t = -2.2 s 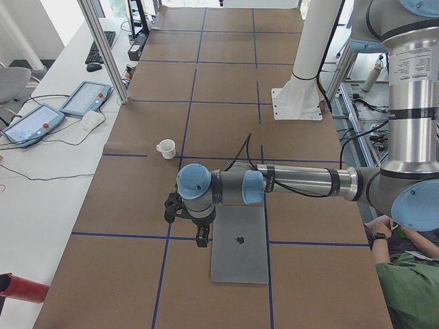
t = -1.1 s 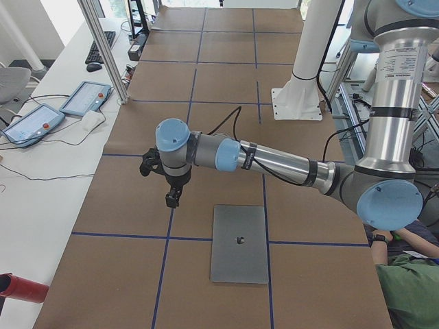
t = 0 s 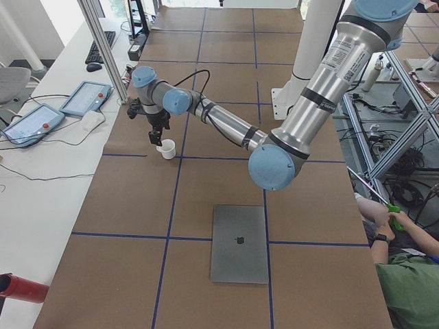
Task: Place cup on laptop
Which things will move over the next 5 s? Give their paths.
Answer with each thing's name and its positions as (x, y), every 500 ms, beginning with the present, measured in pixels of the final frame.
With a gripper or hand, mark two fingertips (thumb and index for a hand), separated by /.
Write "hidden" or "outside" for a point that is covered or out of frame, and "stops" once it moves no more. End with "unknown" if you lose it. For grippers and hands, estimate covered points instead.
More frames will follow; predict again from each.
white cup: (167, 149) (167, 149) (167, 149) (167, 149) (167, 149) (167, 149) (168, 148) (164, 146) (168, 145) (187, 154) (210, 178)
reacher tool with green handle: (381, 201) (387, 198) (393, 195) (392, 193) (390, 192) (388, 191) (387, 191) (387, 189) stops
robot gripper: (156, 145)/(160, 144) (155, 148)/(158, 145) (154, 150)/(157, 146) (154, 151)/(157, 147) (154, 151)/(157, 148) (155, 151)/(157, 148) (156, 149)/(158, 147) (152, 147)/(153, 146) (156, 147)/(157, 146) (174, 157)/(175, 155) (197, 182)/(197, 180)
human hand on the right: (389, 214)/(392, 210) (395, 212)/(394, 214) (400, 211)/(396, 219) (399, 210)/(395, 218) (397, 209)/(393, 217) (395, 208)/(392, 215) (396, 207)/(394, 213) (396, 207)/(394, 214) stops

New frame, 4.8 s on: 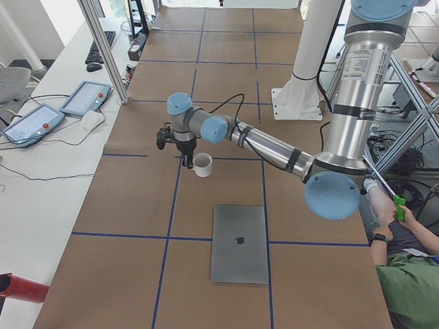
white cup: (202, 164) (220, 196) (236, 225) (237, 231) (237, 236) stops
robot gripper: (189, 168)/(190, 166) (207, 202)/(207, 200) (222, 233)/(223, 231) (223, 239)/(224, 236) (222, 243)/(222, 240) (210, 242)/(212, 238) (199, 241)/(201, 235) (195, 240)/(197, 234) (202, 242)/(204, 236) (209, 243)/(210, 237) (212, 244)/(213, 238)

